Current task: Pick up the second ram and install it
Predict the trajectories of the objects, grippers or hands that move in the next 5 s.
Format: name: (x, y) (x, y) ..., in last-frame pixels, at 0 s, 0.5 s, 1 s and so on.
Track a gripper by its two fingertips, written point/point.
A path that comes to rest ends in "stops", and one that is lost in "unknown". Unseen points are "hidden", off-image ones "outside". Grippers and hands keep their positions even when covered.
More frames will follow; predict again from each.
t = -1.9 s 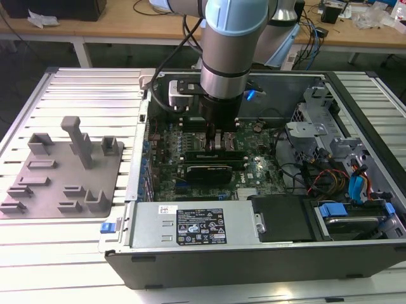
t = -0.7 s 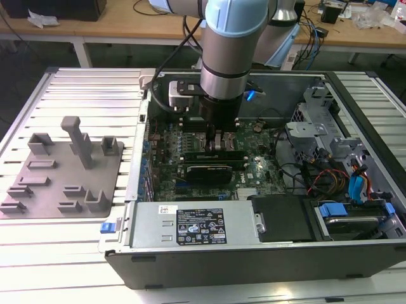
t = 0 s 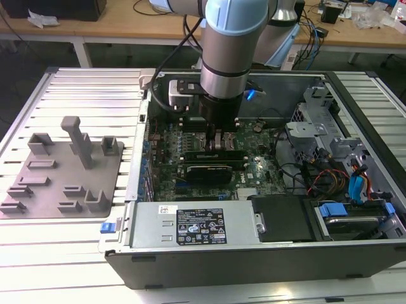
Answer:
gripper: (209, 158)/(209, 158) (209, 157)/(209, 157) (208, 157)/(208, 157) (208, 158)/(208, 158) (208, 158)/(208, 158) (208, 158)/(208, 158) (208, 159)/(208, 159) (208, 159)/(208, 159) (208, 156)/(208, 159) (209, 154)/(210, 156) (217, 154)/(217, 156)

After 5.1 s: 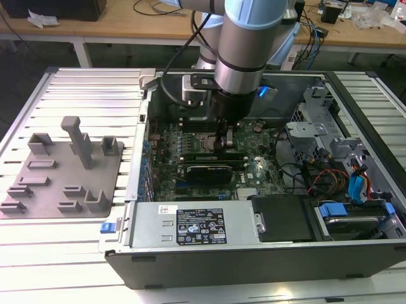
gripper: (218, 154)/(218, 156) (221, 154)/(222, 156) (220, 154)/(220, 154) (220, 153)/(220, 153) (220, 153)/(220, 153) (220, 152)/(220, 152) (220, 152)/(220, 152) (221, 152)/(221, 152) (228, 152)/(228, 152) (234, 152)/(234, 152) (236, 153)/(236, 153)

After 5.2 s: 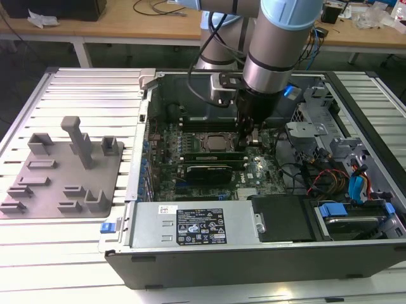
gripper: (238, 153)/(238, 153) (239, 154)/(239, 154) (239, 156)/(239, 156) (239, 157)/(239, 157) (239, 153)/(239, 153) (240, 151)/(240, 151) (237, 151)/(237, 151) (231, 151)/(231, 151) (222, 152)/(222, 152) (214, 152)/(214, 152) (203, 154)/(203, 154)

